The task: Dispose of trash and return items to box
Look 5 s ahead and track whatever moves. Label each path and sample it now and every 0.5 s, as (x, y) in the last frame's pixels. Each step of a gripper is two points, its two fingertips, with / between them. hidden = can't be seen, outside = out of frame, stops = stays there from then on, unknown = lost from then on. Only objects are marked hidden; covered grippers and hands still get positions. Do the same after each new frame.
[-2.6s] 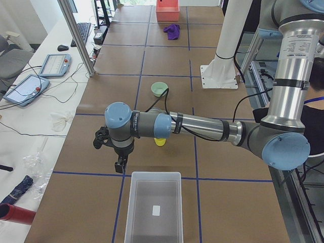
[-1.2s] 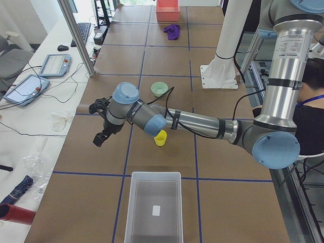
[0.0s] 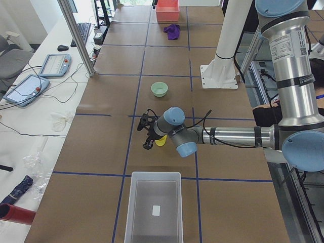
yellow cup: (160, 138) (160, 138) (160, 138) (155, 141) (151, 147) (148, 171) (146, 195) (146, 211) (146, 225) (147, 235) (146, 235)
robot's left gripper: (144, 147)/(149, 135) (152, 145)/(155, 136) (157, 143)/(159, 136) (158, 138)/(158, 137) (145, 150)/(145, 150) (130, 183)/(130, 183) (140, 202)/(140, 202) (141, 204)/(145, 198) (123, 178)/(136, 163) (118, 164)/(131, 149) (116, 161)/(130, 147)
robot's right gripper: (154, 10)/(153, 7) (155, 10)/(154, 8) (156, 11)/(155, 8) (157, 11)/(156, 8) (157, 11)/(156, 8) (157, 12)/(156, 9) (158, 13)/(157, 10) (158, 14)/(157, 11) (158, 23)/(157, 19) (168, 28)/(167, 23) (174, 29)/(173, 24)

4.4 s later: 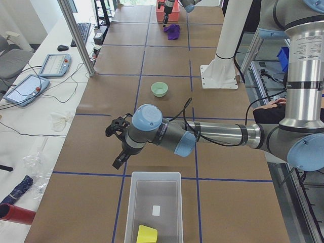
purple cloth: (172, 32) (172, 32) (172, 32) (173, 31) (171, 19) (169, 7) hidden hidden hidden hidden hidden
robot's left gripper: (118, 165)/(131, 151) (116, 161)/(130, 147) (115, 160)/(129, 146) (115, 159)/(129, 145) (115, 159)/(129, 145) (116, 158)/(130, 145) (117, 157)/(131, 144) (119, 144)/(132, 130) (127, 112)/(135, 100) (148, 95)/(150, 84) (160, 96)/(160, 88)
robot's right gripper: (165, 28)/(164, 24) (174, 28)/(172, 23) (175, 31)/(173, 27) (174, 27)/(174, 27) (170, 13)/(170, 13) outside outside outside outside outside outside

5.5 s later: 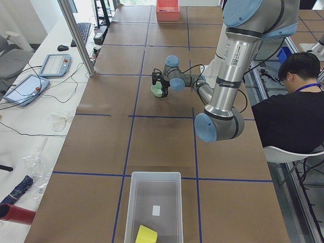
light green bowl: (159, 89) (159, 85) (151, 94) (138, 110) (128, 132) (136, 176) (140, 188) (145, 200) (147, 208) stops
robot's left gripper: (163, 98)/(163, 90) (162, 92)/(162, 92) (148, 87)/(148, 87) (129, 97)/(129, 97) (116, 135)/(117, 135) (128, 183)/(128, 183) (146, 203)/(146, 202) (140, 202)/(145, 195) (118, 176)/(131, 161) (124, 161)/(133, 146) (146, 179)/(153, 162)
robot's right gripper: outside outside outside outside outside outside outside outside outside (163, 1)/outside (166, 4)/outside

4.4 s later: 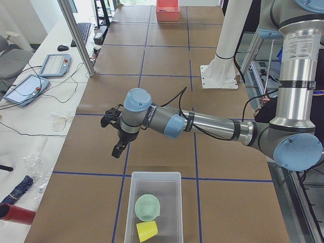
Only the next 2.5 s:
robot's left gripper: (118, 157)/(129, 142) (143, 178)/(150, 161) (151, 180)/(157, 163) (148, 175)/(154, 158) (149, 177)/(155, 159) (150, 177)/(156, 159)
robot's right gripper: outside (164, 3)/outside (169, 5)/(168, 1) (170, 6)/(169, 2) stops

